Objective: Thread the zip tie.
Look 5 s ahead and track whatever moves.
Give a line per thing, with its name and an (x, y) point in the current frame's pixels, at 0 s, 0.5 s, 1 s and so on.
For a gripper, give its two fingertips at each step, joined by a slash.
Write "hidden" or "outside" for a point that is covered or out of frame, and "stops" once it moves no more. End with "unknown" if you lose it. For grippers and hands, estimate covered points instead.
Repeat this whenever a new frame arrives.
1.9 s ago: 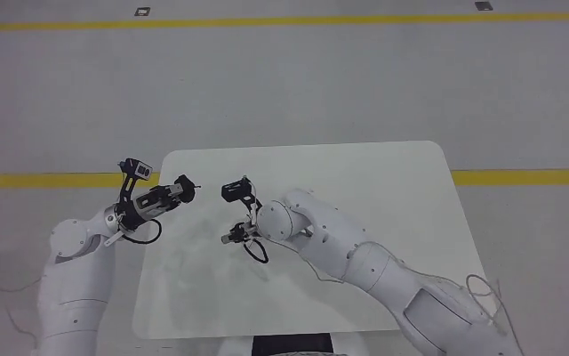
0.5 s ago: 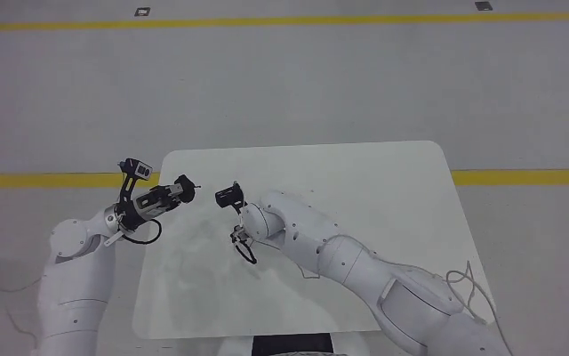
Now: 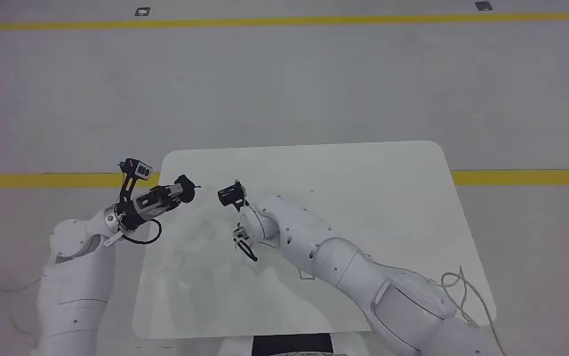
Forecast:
robot's right gripper: (237, 235)/(256, 225) (238, 234)/(258, 224) (240, 235)/(258, 227) (242, 234)/(257, 228) (242, 231)/(256, 224) (243, 231)/(257, 224) (245, 231)/(258, 224) (241, 231)/(255, 224) (243, 231)/(256, 224) (247, 227)/(248, 226) (244, 223)/(245, 223)

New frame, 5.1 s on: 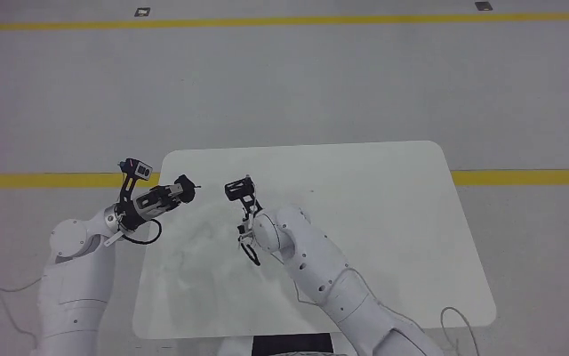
black zip tie: (185, 189) (184, 189) (183, 189) (185, 193) (187, 198) (190, 203) (193, 206) (194, 210) (197, 216) stops
black zip tie: hidden hidden (238, 210) (233, 207) (225, 202) (217, 197) (215, 194) stops
robot's left gripper: (193, 184)/(193, 184) (193, 184)/(193, 184) (191, 185)/(191, 185) (193, 190)/(192, 189) (189, 187)/(188, 187) (198, 204)/(197, 203) (202, 205)/(202, 205) (201, 207)/(200, 206) (205, 213)/(205, 213) stops
robot's right gripper: (246, 224)/(247, 224) (238, 224)/(238, 223) (239, 215)/(239, 214) (222, 200)/(222, 200) (221, 197)/(221, 196) (211, 195)/(211, 194) stops

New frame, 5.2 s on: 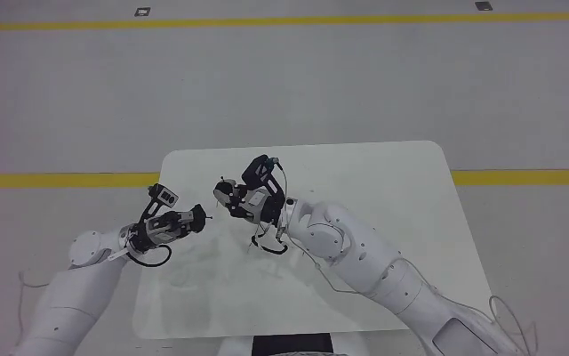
black zip tie: (219, 192) (219, 192) (217, 192) (214, 194) (213, 198) (217, 201) (218, 203) stops
robot's right gripper: (214, 192)/(214, 191) (214, 192)/(214, 191) (214, 188)/(215, 188) (208, 194)/(208, 193) (208, 197)/(208, 196) (212, 200)/(213, 199) stops

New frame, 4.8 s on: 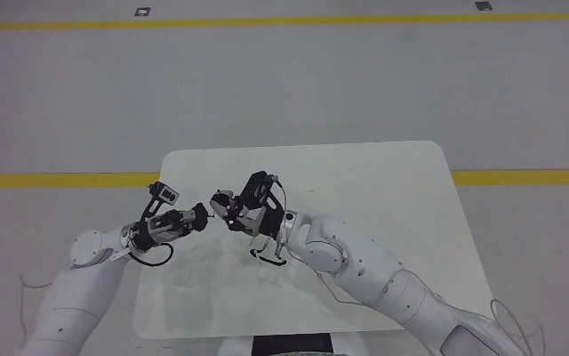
robot's right gripper: (210, 202)/(210, 201) (210, 202)/(210, 202) (210, 204)/(210, 204) (211, 208)/(211, 207) (208, 208)/(208, 207) (212, 208)/(212, 207) (210, 212)/(210, 212) (211, 206)/(212, 206) (205, 213)/(205, 213) (206, 210)/(206, 209) (200, 221)/(218, 196)

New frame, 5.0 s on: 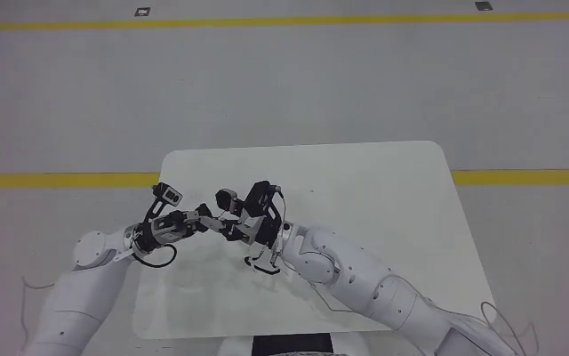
black zip tie: (203, 217) (195, 209) (188, 201) (180, 192) (175, 187) (171, 186) stops
black zip tie: (220, 214) (212, 205) (201, 194) (189, 183) (180, 176) (176, 174) (172, 173) stops
robot's left gripper: (211, 213)/(211, 213) (205, 208)/(205, 208) (194, 198)/(193, 198) (190, 191)/(189, 191) (182, 184)/(182, 183) (175, 178)/(174, 177) (170, 179)/(169, 179) (173, 182)/(172, 181) (173, 182)/(172, 181) (173, 182)/(172, 181) (170, 178)/(169, 178)
robot's right gripper: (200, 221)/(218, 196) (207, 231)/(238, 187) (206, 238)/(235, 192) (202, 220)/(222, 195) (200, 208)/(213, 200) (209, 199)/(215, 205) (210, 194)/(206, 214) (208, 193)/(202, 217) (216, 191)/(203, 220) (217, 188)/(196, 225) (220, 178)/(194, 215)

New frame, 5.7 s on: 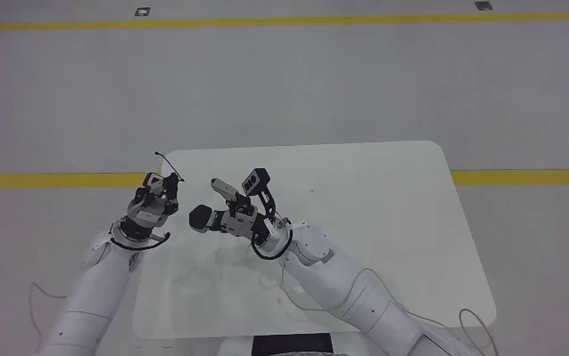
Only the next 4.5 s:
robot's right gripper: (218, 179)/(191, 216) (218, 179)/(191, 216) (218, 179)/(191, 216) (218, 172)/(191, 209) (199, 182)/(187, 199) (193, 181)/(187, 192) (194, 178)/(191, 184) (192, 176)/(189, 182) (189, 175)/(186, 179) (188, 173)/(185, 178)

